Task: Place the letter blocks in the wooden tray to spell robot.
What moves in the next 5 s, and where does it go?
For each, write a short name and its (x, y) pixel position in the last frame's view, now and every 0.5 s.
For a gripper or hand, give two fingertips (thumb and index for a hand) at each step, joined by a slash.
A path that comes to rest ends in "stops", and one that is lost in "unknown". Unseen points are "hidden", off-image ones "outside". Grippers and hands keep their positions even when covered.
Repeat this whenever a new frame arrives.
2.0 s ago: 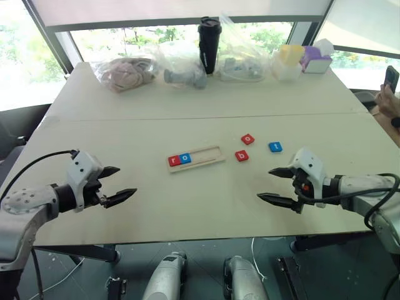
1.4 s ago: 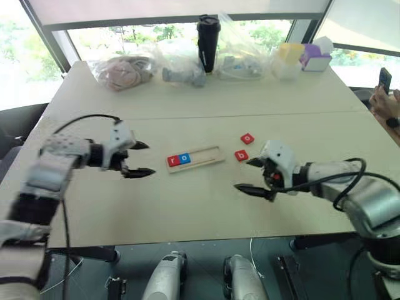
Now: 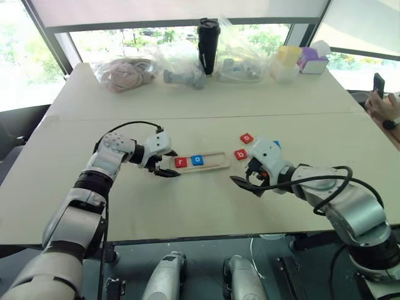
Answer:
wooden tray: (199, 163) (194, 175) (193, 175) (189, 176) (188, 176) (189, 176) (189, 176) (189, 176) stops
red letter r block: (181, 163) (174, 172) (173, 174) (169, 174) stops
blue letter o block: (197, 160) (191, 171) (190, 173) (186, 173) (185, 173) (186, 174) (186, 174) (185, 173) (185, 173) stops
red letter b block: (241, 155) (241, 155) (239, 154) (240, 156) (256, 171) (252, 172) (252, 173) (252, 173) (230, 169) (205, 167) (197, 171)
red letter o block: (247, 138) (247, 138) (245, 137) (240, 137) (239, 137) (241, 137) (241, 137) (240, 137) hidden hidden (237, 136)
blue letter t block: (274, 146) hidden hidden (267, 144) (266, 143) (268, 144) (268, 144) (267, 143) (266, 143) (266, 143) hidden
black smartphone: (378, 86) (379, 87) (377, 85) (369, 83) (369, 82) (371, 82) (372, 82) (371, 82) (371, 82) stops
left gripper: (178, 155)/(181, 174) (171, 164)/(171, 186) (164, 164)/(166, 188) (153, 161)/(162, 185) (157, 161)/(167, 187) (156, 163)/(164, 189) (155, 168)/(161, 196) (154, 172)/(160, 200) (151, 171)/(158, 199) (146, 170)/(154, 197) (142, 170)/(153, 196)
right gripper: (246, 163)/(230, 177) (253, 162)/(237, 172) (240, 148)/(232, 158) (241, 151)/(236, 158) (259, 169)/(251, 173) (264, 165)/(248, 176) (263, 163)/(250, 186) (252, 165)/(245, 188) (231, 162)/(226, 180) (206, 160)/(204, 173) (198, 164)/(197, 177)
human hand: (376, 91)/(371, 92) (377, 92)/(372, 93) (375, 91)/(370, 92) (366, 88)/(362, 90) (366, 87)/(361, 88) (369, 87)/(364, 88) (369, 87)/(365, 88) (368, 87)/(364, 88) (368, 87)/(363, 88) (368, 87)/(363, 88) (365, 85)/(361, 86)

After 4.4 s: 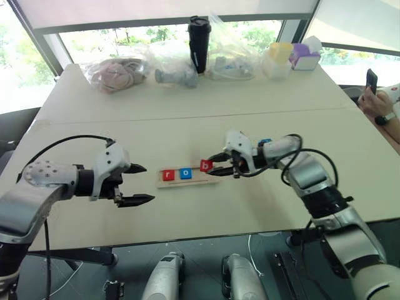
blue letter o block: (185, 173) (183, 173) (179, 174) (175, 174) stops
red letter b block: (206, 166) (198, 171) (191, 172) (187, 172) stops
left gripper: (147, 170)/(155, 197) (142, 170)/(152, 196) (142, 169)/(154, 195) (144, 168)/(155, 193) (144, 166)/(156, 192) (143, 165)/(154, 191) (143, 167)/(154, 193) (151, 156)/(163, 181) (152, 157)/(165, 182) (153, 161)/(165, 186) (152, 162)/(165, 186)
right gripper: (208, 159)/(206, 172) (199, 164)/(199, 177) (191, 164)/(191, 178) (188, 163)/(188, 178) (186, 163)/(186, 177) (187, 164)/(188, 179) (186, 157)/(187, 176) (248, 104)/(232, 114) (250, 122)/(236, 134) (239, 127)/(229, 139) (235, 129)/(222, 140)

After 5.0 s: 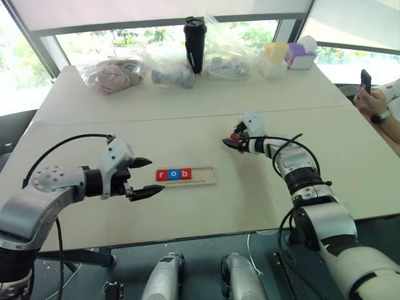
red letter o block: (236, 136) (236, 136) (236, 136) (241, 136) (250, 150) (249, 171) (249, 175) (249, 175) (248, 174) (230, 174) (213, 173)
left gripper: (152, 162)/(165, 186) (154, 158)/(167, 183) (154, 160)/(166, 185) (154, 163)/(167, 187) (155, 163)/(168, 188) (157, 161)/(169, 187) (158, 164)/(168, 189) (159, 167)/(169, 193) (156, 169)/(166, 196) (154, 168)/(165, 195) (152, 168)/(164, 193)
right gripper: (235, 129)/(222, 140) (238, 131)/(226, 141) (240, 131)/(227, 142) (246, 132)/(237, 141) (255, 147)/(246, 154) (256, 164)/(242, 173) (260, 158)/(242, 176) (256, 161)/(250, 184) (251, 169)/(248, 181) (233, 167)/(231, 180) (216, 166)/(214, 179)

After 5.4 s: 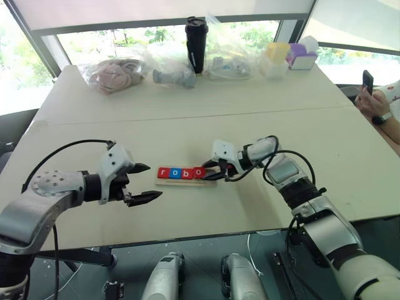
blue letter t block: hidden (264, 142) (264, 142) (264, 142) hidden (261, 142) (264, 142) (273, 142) hidden (255, 177) (255, 177)
left gripper: (151, 167)/(163, 193) (155, 167)/(167, 192) (157, 166)/(169, 191) (156, 166)/(169, 191) (157, 166)/(169, 190) (158, 166)/(170, 190) (159, 165)/(172, 189) (161, 158)/(173, 183) (169, 155)/(180, 180) (173, 155)/(183, 180) (176, 161)/(185, 188)
right gripper: (202, 165)/(201, 179) (204, 164)/(202, 177) (204, 166)/(201, 180) (203, 162)/(199, 185) (214, 130)/(203, 152) (260, 136)/(250, 147) (266, 136)/(255, 143) (274, 138)/(263, 142) (260, 159)/(250, 162) (258, 166)/(240, 168) (260, 163)/(248, 179)

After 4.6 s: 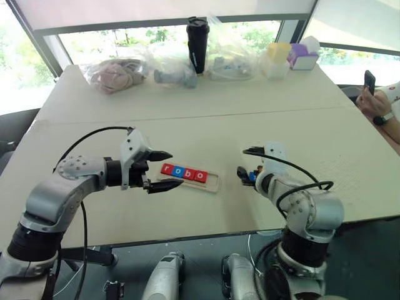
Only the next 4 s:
blue letter t block: (255, 177) (254, 177) (255, 177) (255, 176) (225, 172) (215, 180) stops
black smartphone: (369, 83) (368, 83) (370, 84) (371, 84) (369, 84) (379, 86) (393, 90) (392, 102) (392, 107)
left gripper: (173, 156)/(184, 181) (176, 162)/(185, 190) (176, 165)/(185, 193) (175, 166)/(184, 194) (164, 162)/(174, 189) (165, 163)/(175, 189) (165, 162)/(176, 188) (164, 161)/(175, 187) (155, 160)/(168, 183)
right gripper: (259, 166)/(239, 169) (260, 162)/(250, 181) (258, 168)/(251, 186) (256, 170)/(252, 181) (225, 165)/(223, 178) (216, 173)/(213, 186) (218, 168)/(214, 181) (227, 148)/(217, 167) (237, 144)/(225, 165)
human hand: (367, 88)/(362, 89) (366, 89)/(361, 90) (368, 89)/(363, 91) (368, 89)/(364, 91) (367, 89)/(363, 90) (376, 92)/(371, 93) (391, 96)/(384, 98) (391, 108)/(383, 105) (391, 112)/(383, 106)

